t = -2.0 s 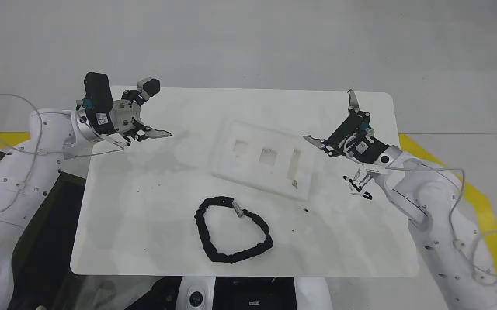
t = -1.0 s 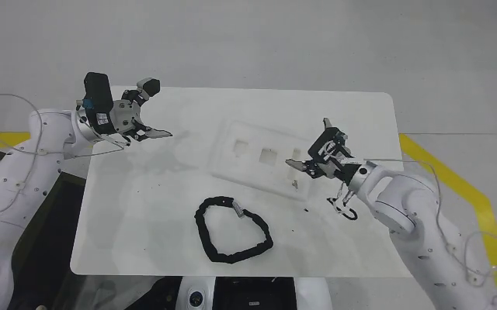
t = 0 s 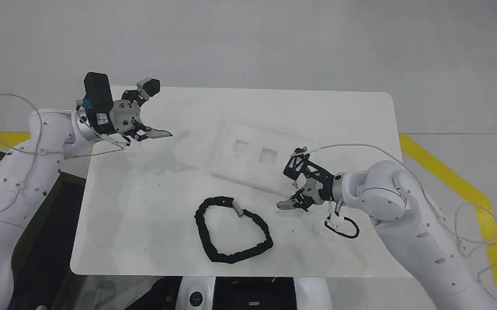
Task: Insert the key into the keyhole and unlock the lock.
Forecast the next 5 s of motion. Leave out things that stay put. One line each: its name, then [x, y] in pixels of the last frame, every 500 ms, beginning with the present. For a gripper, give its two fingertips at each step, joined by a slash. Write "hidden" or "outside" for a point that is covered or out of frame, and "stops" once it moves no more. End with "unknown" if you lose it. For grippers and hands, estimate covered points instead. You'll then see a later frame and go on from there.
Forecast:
small metal key: [295, 184] [295, 184] [295, 184] [295, 184] [295, 184] [293, 183] [299, 178] [309, 171] [297, 181] [307, 168] [307, 168]
robot's left gripper: [157, 79]/[171, 136] [157, 79]/[171, 136] [157, 79]/[171, 136] [157, 79]/[171, 136] [157, 79]/[171, 136] [157, 79]/[171, 136] [157, 79]/[171, 136] [157, 79]/[171, 136] [157, 79]/[171, 136] [158, 79]/[172, 136] [211, 129]/[206, 188]
robot's right gripper: [277, 209]/[297, 170] [276, 213]/[298, 177] [274, 201]/[303, 181] [281, 193]/[298, 185] [284, 189]/[298, 184] [288, 186]/[294, 184] [299, 179]/[299, 178] [308, 172]/[309, 172] [301, 183]/[302, 183] [313, 172]/[313, 172] [313, 172]/[313, 172]

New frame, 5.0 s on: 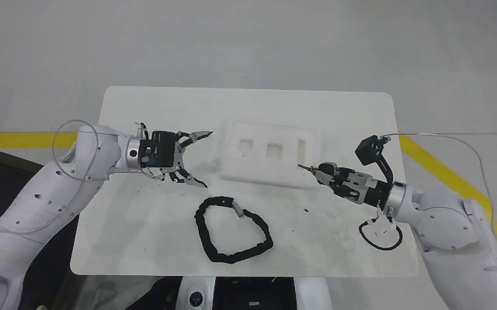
small metal key: [307, 168] [307, 168] [307, 168] [307, 168] [305, 169] [299, 174] [292, 179] [285, 184] [271, 188] [258, 192] [256, 186]
black chain lock: [234, 230] [234, 230] [234, 230] [234, 230] [234, 230] [234, 230] [234, 229] [235, 227] [237, 221] [240, 215] [240, 215]
robot's left gripper: [211, 129]/[206, 188] [233, 170]/[213, 220] [234, 175]/[212, 223] [246, 195]/[216, 236] [249, 191]/[222, 228] [245, 198]/[234, 215] [243, 207]/[242, 210] [247, 194]/[246, 197] [248, 178]/[248, 181] stops
robot's right gripper: [313, 172]/[313, 172] [313, 172]/[313, 172] [313, 172]/[313, 172] [313, 172]/[313, 172] [313, 172]/[313, 172] [313, 172]/[313, 172] [313, 172]/[313, 172] [286, 192]/[287, 191] [264, 196]/[264, 195] [263, 195]/[263, 195] [264, 188]/[264, 188]

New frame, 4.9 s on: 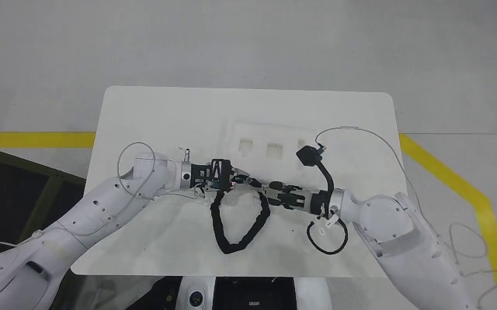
small metal key: [256, 187] [254, 182] [253, 181] [249, 181] [246, 181] [245, 181] [245, 183] [249, 190] stops
robot's left gripper: [249, 176]/[249, 180] [249, 176]/[249, 180] [249, 176]/[249, 180] [249, 176]/[249, 180] [249, 176]/[249, 180] [249, 176]/[249, 180] [250, 178]/[250, 181] [253, 187]/[252, 190] stops
robot's right gripper: [264, 192]/[264, 191] [262, 185]/[262, 185] [262, 183]/[262, 183] [257, 183]/[258, 183] [254, 183]/[254, 183] [248, 182]/[254, 183] [250, 197]/[274, 183] [264, 226]/[272, 181] [264, 230]/[269, 175] [260, 227]/[258, 170] [257, 216]/[256, 176]

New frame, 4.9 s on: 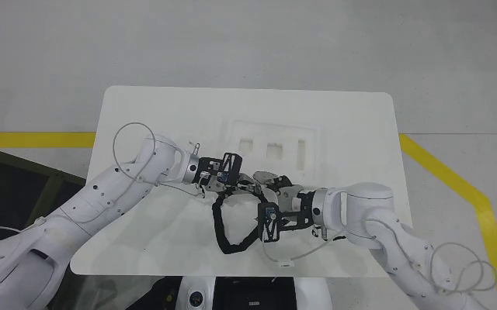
robot's right gripper: [258, 222]/[257, 173] [256, 198]/[256, 185] [252, 196]/[252, 190] [248, 195]/[249, 189] [249, 195]/[251, 190] [249, 194]/[251, 189] [247, 194]/[249, 190] [245, 212]/[264, 170] [248, 186]/[249, 185] [250, 187]/[251, 187] [244, 191]/[253, 177]

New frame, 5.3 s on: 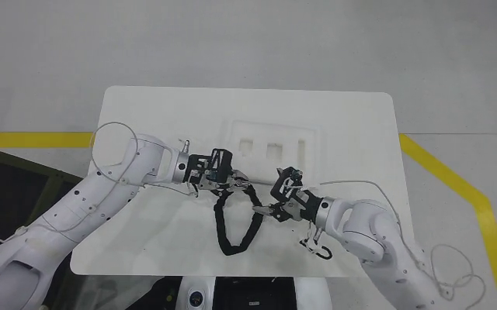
small metal key: [241, 183] [238, 184] [235, 182] [229, 168] [233, 157] [240, 156] [245, 158] [250, 160] stops
black chain lock: [238, 218] [238, 218] [240, 215] [243, 207] [245, 202] stops
robot's left gripper: [249, 181]/[248, 185] [249, 185]/[248, 189] [246, 182]/[246, 186] [235, 169]/[234, 173] [233, 156]/[233, 160] [241, 135]/[239, 167] [218, 90]/[224, 143] [176, 66]/[191, 122] [161, 57]/[180, 112] stops
robot's right gripper: [252, 212]/[276, 173] [238, 210]/[257, 173] [250, 189]/[250, 188] [259, 192]/[260, 191] [258, 204]/[270, 188] [261, 209]/[284, 173] [290, 177]/[319, 138] [330, 136]/[367, 102] [347, 116]/[390, 82] stops

